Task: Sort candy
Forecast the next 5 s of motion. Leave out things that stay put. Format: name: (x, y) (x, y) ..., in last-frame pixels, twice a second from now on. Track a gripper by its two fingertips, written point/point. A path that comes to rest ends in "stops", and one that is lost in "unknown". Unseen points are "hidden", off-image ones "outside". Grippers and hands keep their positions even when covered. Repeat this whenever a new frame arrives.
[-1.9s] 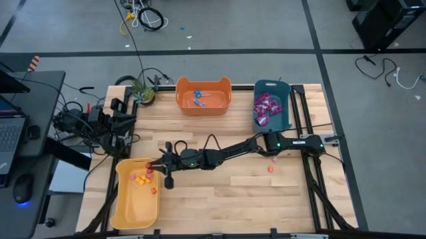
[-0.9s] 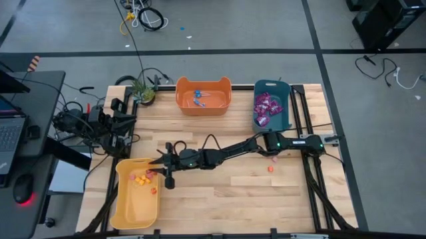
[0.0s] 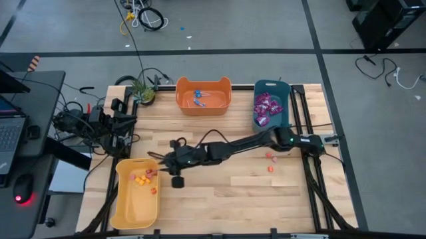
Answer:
robot's left gripper: (137, 117)/(137, 121) (137, 118)/(137, 121) (138, 118)/(137, 121) (138, 118)/(137, 121) (138, 118)/(138, 122) (148, 125)/(147, 128) (166, 131)/(166, 135) (176, 139)/(177, 143) (179, 141)/(179, 144) (183, 135)/(184, 139) (185, 132)/(186, 136)
robot's right gripper: (158, 171)/(158, 166) (188, 177)/(188, 173) (203, 175)/(203, 171) (212, 170)/(212, 165) (220, 158)/(221, 153) (243, 154)/(244, 151) (259, 156)/(260, 153) (265, 160)/(266, 157) (268, 162)/(270, 157) stops

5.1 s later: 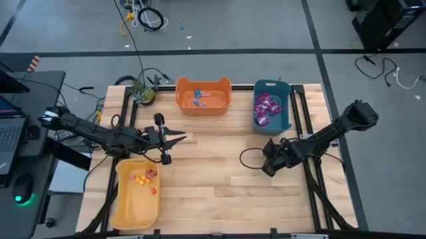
orange-red wrapped candy: hidden hidden hidden hidden (232, 143) (213, 148) (188, 154) (168, 158) (160, 161) (154, 165) (152, 175)
robot's left gripper: (185, 132)/(186, 136) (185, 133)/(186, 136) (185, 132)/(186, 136) (174, 126)/(174, 129) (162, 118)/(163, 122) (154, 114)/(155, 117) stops
robot's right gripper: (267, 160)/(271, 153) (267, 156)/(270, 152) (267, 155)/(268, 153) (259, 157)/(259, 156) (235, 149)/(235, 147) (214, 150)/(214, 148) (188, 156)/(188, 154) (168, 160)/(167, 158) (156, 164)/(155, 162) (152, 169)/(151, 167) (152, 170)/(151, 165)

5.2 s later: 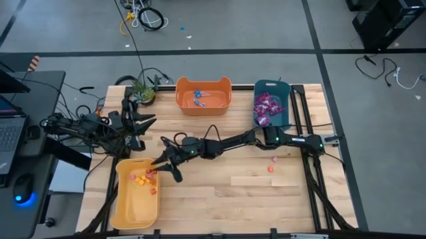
robot's right gripper: (152, 169)/(151, 164) (175, 180)/(172, 176) (203, 183)/(200, 179) (217, 182)/(216, 178) (245, 167)/(246, 163) (270, 171)/(271, 167) (271, 172)/(271, 166) (271, 174)/(272, 166) (271, 174)/(272, 167) (271, 173)/(271, 170) (265, 172)/(265, 170)

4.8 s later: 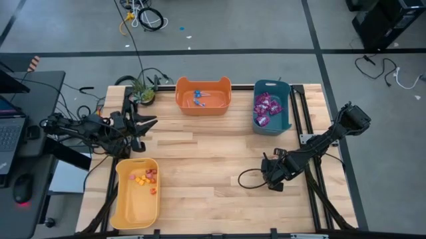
orange-red wrapped candy: hidden hidden (211, 159) (198, 159) (177, 159) (160, 162) (151, 165) stops
robot's right gripper: (270, 172)/(271, 170) (249, 174)/(249, 171) (218, 166)/(218, 163) (199, 162)/(199, 159) (178, 161)/(178, 159) (159, 165)/(159, 163) (151, 168)/(151, 166) stops

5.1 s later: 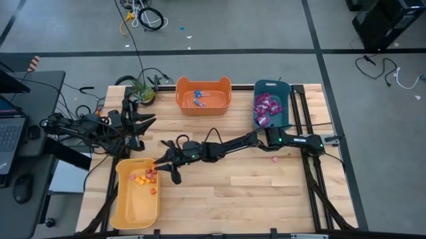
orange-red wrapped candy: (154, 166) (152, 182) stops
robot's right gripper: (154, 169)/(153, 164) (154, 169)/(153, 164) (175, 177)/(173, 172) (217, 172)/(215, 167) (244, 163)/(244, 159) (267, 162)/(267, 158) (275, 164)/(277, 160) (276, 161)/(278, 156) (275, 162)/(277, 157) stops

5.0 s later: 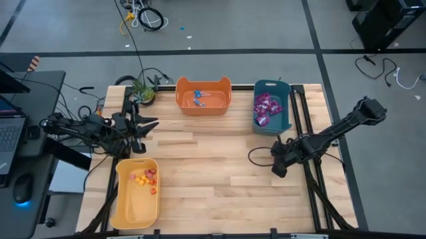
pink wrapped candy: hidden hidden hidden hidden hidden hidden (194, 165) (169, 169) (156, 168) (154, 167) (154, 165)
robot's right gripper: (274, 164)/(279, 156) (273, 163)/(278, 154) (275, 159)/(277, 155) (275, 159)/(276, 157) (255, 159)/(255, 157) (229, 157)/(229, 156) (193, 169)/(193, 167) (168, 174)/(168, 172) (155, 171)/(154, 169) (155, 170)/(154, 169) (154, 167)/(154, 166)

